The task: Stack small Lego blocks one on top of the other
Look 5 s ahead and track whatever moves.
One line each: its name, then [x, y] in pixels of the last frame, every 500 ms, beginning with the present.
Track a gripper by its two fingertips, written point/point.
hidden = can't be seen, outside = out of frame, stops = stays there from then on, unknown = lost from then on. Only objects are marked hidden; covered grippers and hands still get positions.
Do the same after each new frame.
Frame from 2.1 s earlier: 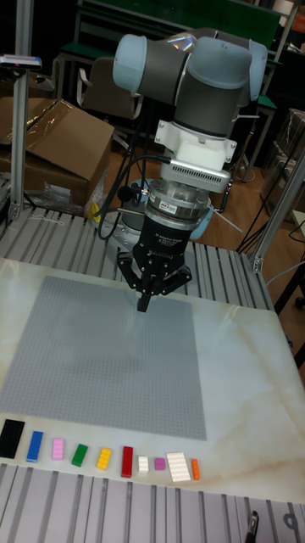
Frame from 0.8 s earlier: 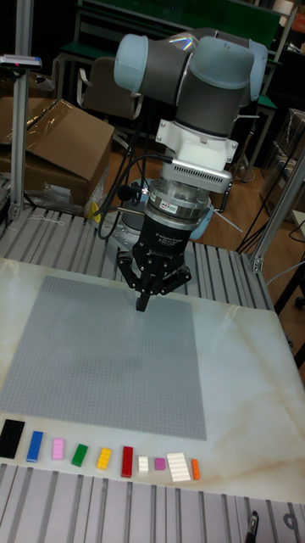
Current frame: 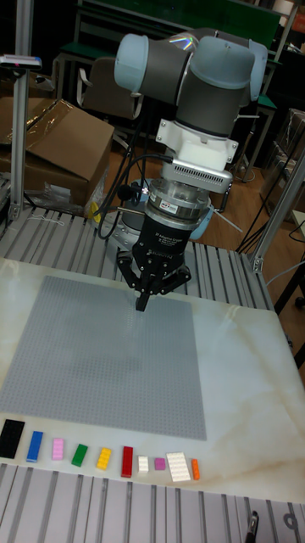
black two-finger gripper: [138, 310]/[142, 311] [137, 309]/[142, 310] [136, 309]/[140, 310] [136, 309]/[140, 310] [138, 309]/[142, 310] [140, 309]/[144, 310] [140, 309]/[144, 310] [139, 310]/[144, 310] [138, 310]/[143, 311] [140, 311]/[145, 312] [143, 312]/[148, 313]

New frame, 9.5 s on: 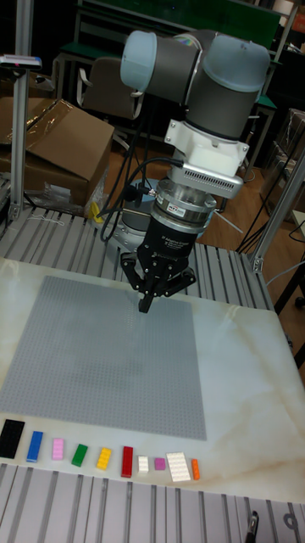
black two-finger gripper: [141, 312]/[145, 313] [137, 311]/[141, 312] [133, 311]/[137, 312] [131, 312]/[135, 313] [130, 314]/[134, 315] [130, 314]/[134, 315] [130, 315]/[134, 316] [136, 317]/[141, 318] [131, 328]/[135, 329] [116, 345]/[120, 346] [101, 363]/[105, 363]

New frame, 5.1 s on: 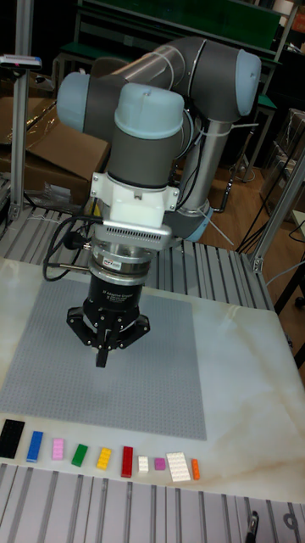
black two-finger gripper: [98, 366]/[102, 367] [94, 369]/[99, 370] [69, 386]/[74, 387] [44, 403]/[49, 404] [19, 420]/[23, 421] [8, 430]/[24, 432] [3, 432]/[24, 434] [1, 431]/[23, 433] [0, 430]/[23, 433] [0, 432]/[24, 435] [0, 434]/[24, 438]

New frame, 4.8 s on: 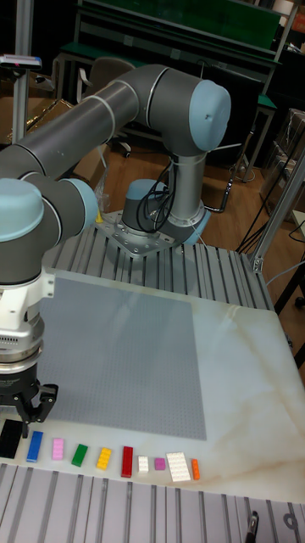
black Lego plate: [10, 439] [10, 439] [10, 439] [10, 439] [10, 440] [10, 441] [7, 447] [2, 454] stops
blue Lego brick: [35, 447] [35, 447] [35, 447] [35, 447] [35, 447] [35, 447] [37, 448] [41, 450] stops
black two-finger gripper: [0, 433]/[25, 437] [0, 435]/[23, 440] [0, 437]/[22, 443] [0, 438]/[21, 445] [0, 440]/[21, 447] [0, 442]/[20, 448] [0, 444]/[12, 448] [0, 447]/[1, 448] [0, 448]/[1, 450] [0, 450]/[0, 451] [1, 461]/[6, 462]

